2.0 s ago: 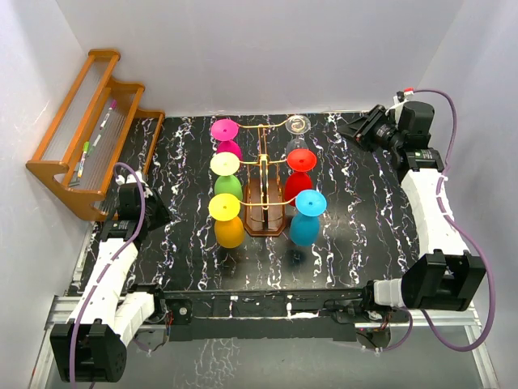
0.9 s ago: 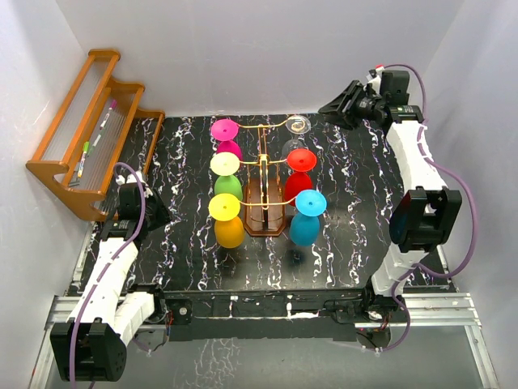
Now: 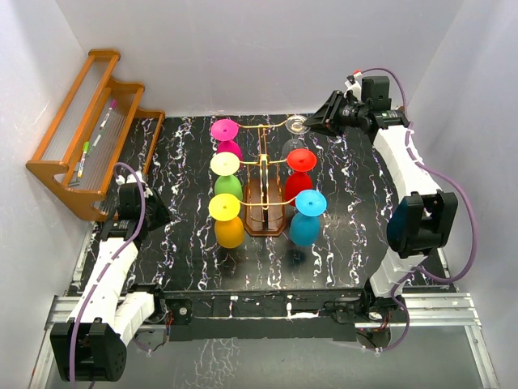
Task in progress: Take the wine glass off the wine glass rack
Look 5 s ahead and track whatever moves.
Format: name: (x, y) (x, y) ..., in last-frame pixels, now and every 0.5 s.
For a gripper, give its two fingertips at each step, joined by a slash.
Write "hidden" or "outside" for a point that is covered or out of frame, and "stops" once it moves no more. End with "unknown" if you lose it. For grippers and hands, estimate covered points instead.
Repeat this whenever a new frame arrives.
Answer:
clear wine glass: (296, 140) (296, 140) (303, 139) (304, 135) (305, 131) (305, 129) (301, 131) (297, 133) (298, 138) (306, 144) (326, 131)
robot's left gripper: (163, 216)/(170, 212) (163, 216)/(171, 212) (163, 216)/(171, 212) (163, 216)/(171, 212) (163, 216)/(171, 212) (163, 216)/(171, 212) (163, 216)/(171, 212) (163, 216)/(171, 212) (163, 216)/(171, 212) (163, 215)/(171, 211) (144, 157)/(158, 152)
robot's right gripper: (305, 123)/(308, 126) (305, 125)/(307, 126) (306, 122)/(306, 123) (310, 120)/(311, 120) (312, 113)/(312, 114) (312, 110)/(312, 111) (308, 110)/(308, 110) (299, 115)/(299, 116) (302, 118)/(302, 118) (308, 129)/(308, 129) (322, 121)/(322, 121)

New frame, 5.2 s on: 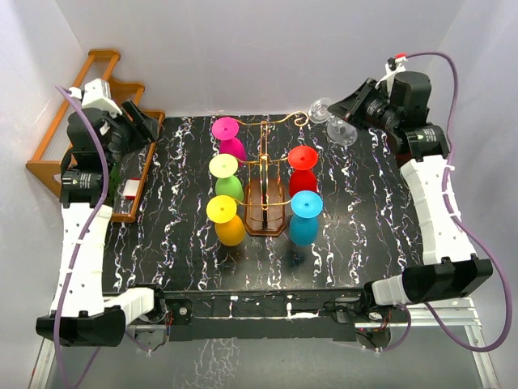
clear wine glass: (335, 125) (315, 101) (289, 101) (286, 103) (284, 103) (281, 103) (270, 113) (246, 136) (246, 142) (245, 147) (249, 147)
robot's left gripper: (142, 128)/(156, 123) (212, 77)/(212, 75) (261, 100)/(259, 104) (262, 109)/(264, 112) (274, 110)/(276, 113) (286, 121)/(286, 121) (272, 148)/(272, 148) (224, 201)/(223, 202) (225, 208)/(224, 209) (221, 212)/(220, 213) (225, 208)/(224, 209)
robot's right gripper: (331, 108)/(331, 108) (318, 87)/(319, 87) (292, 92)/(292, 92) (289, 94)/(290, 94) (290, 97)/(291, 97) (289, 98)/(290, 98) (289, 104)/(299, 100) (285, 101)/(291, 95) (285, 114)/(283, 104) (289, 117)/(285, 104) (293, 125)/(283, 112)

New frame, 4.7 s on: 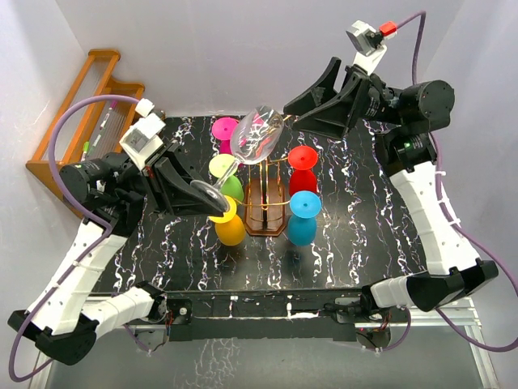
clear wine glass: (246, 148) (251, 147) (255, 149) (253, 150) (251, 152) (261, 149) (264, 150) (261, 144) (287, 62) (347, 100) (354, 149)
robot's left gripper: (222, 212)/(222, 212) (226, 207)/(226, 207) (228, 209)/(228, 210) (235, 191)/(226, 215) (230, 184)/(229, 212) (237, 190)/(234, 208) (241, 187)/(237, 204) (216, 182)/(223, 210) (193, 183)/(210, 205) (166, 175)/(183, 175) (169, 187)/(188, 185)
robot's right gripper: (291, 122)/(284, 109) (293, 130)/(281, 116) (281, 129)/(279, 128) (282, 138)/(280, 136) (280, 140)/(278, 138) (282, 142)/(280, 139) (281, 153)/(279, 150) (278, 152)/(276, 149) (292, 74)/(292, 73) (347, 80)/(350, 81) (348, 139)/(351, 139)

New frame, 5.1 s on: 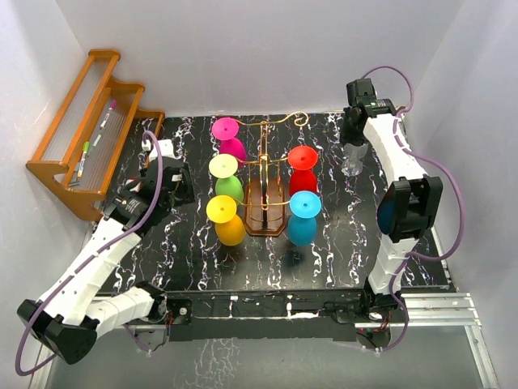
pink wine glass: (230, 143) (230, 143) (230, 143) (230, 143) (230, 143) (230, 144) (229, 145) (230, 145) (237, 140) (243, 136) (246, 132)
robot's left gripper: (169, 191)/(188, 188) (161, 208)/(182, 205) (151, 212)/(174, 208) stops
robot's right gripper: (346, 143)/(349, 144) (339, 150)/(344, 151) (337, 136)/(351, 138) (306, 85)/(320, 87) (230, 117)/(240, 117) (232, 124)/(244, 126) (230, 126)/(242, 127) (226, 130)/(235, 131) (229, 129)/(233, 130) (232, 124)/(233, 124) (235, 123)/(235, 123)

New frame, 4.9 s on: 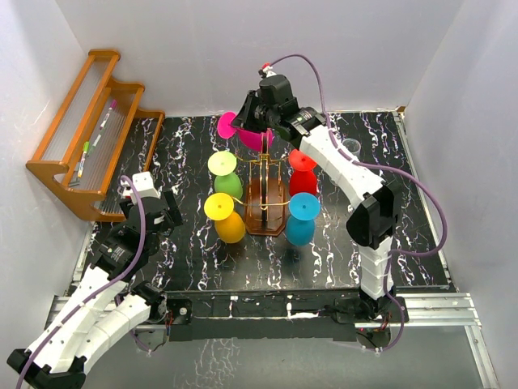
pink wine glass: (247, 133) (244, 130) (244, 129) (243, 125) (241, 120) (241, 117) (251, 124) (253, 120) (255, 117) (259, 118) (261, 123)
green wine glass: (226, 177) (225, 173) (228, 172) (228, 169) (228, 169) (229, 170) (232, 170) (236, 167) stops
yellow-orange wine glass: (225, 218) (222, 215) (223, 214) (221, 211) (221, 211) (221, 211) (221, 211) (220, 206) stops
red wine glass: (303, 175) (301, 176) (302, 177) (302, 178) (302, 178) (302, 179) (305, 184) stops
blue wine glass: (302, 219) (299, 219) (297, 222) (295, 222) (295, 222) (295, 223) (295, 228) stops
robot's right gripper: (234, 123)/(234, 123) (237, 118)/(237, 118) (236, 115)/(237, 115) (236, 111)/(237, 112) (232, 107)/(233, 107) (235, 104)/(235, 104) (245, 109)/(246, 110) (247, 107)/(247, 107) (248, 104)/(249, 104) (253, 105)/(254, 106) (255, 111)/(255, 111)

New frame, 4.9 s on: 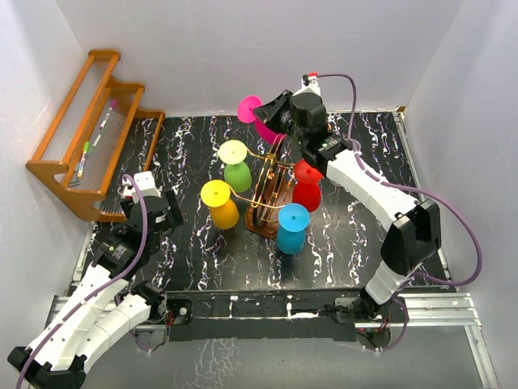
pink wine glass: (262, 122) (253, 132) (248, 108) (242, 83) (285, 90) (313, 104) (303, 108) (288, 105) (282, 105) (279, 111) (261, 122)
robot's left gripper: (151, 211)/(175, 206) (150, 211)/(175, 206) (150, 211)/(174, 206) (150, 211)/(174, 206) (154, 165)/(177, 159) (232, 150)/(246, 142) (256, 160)/(261, 145) (260, 159)/(262, 141) (262, 155)/(263, 141) (262, 150)/(262, 150) (237, 145)/(237, 145)
robot's right gripper: (255, 109)/(256, 110) (247, 121)/(247, 121) (219, 114)/(219, 114) (223, 99)/(223, 99) (295, 117)/(295, 116) (300, 157)/(300, 156) (293, 154)/(293, 153) (278, 152)/(278, 151) (271, 154)/(271, 153) (268, 159)/(270, 154) (279, 168)/(287, 153)

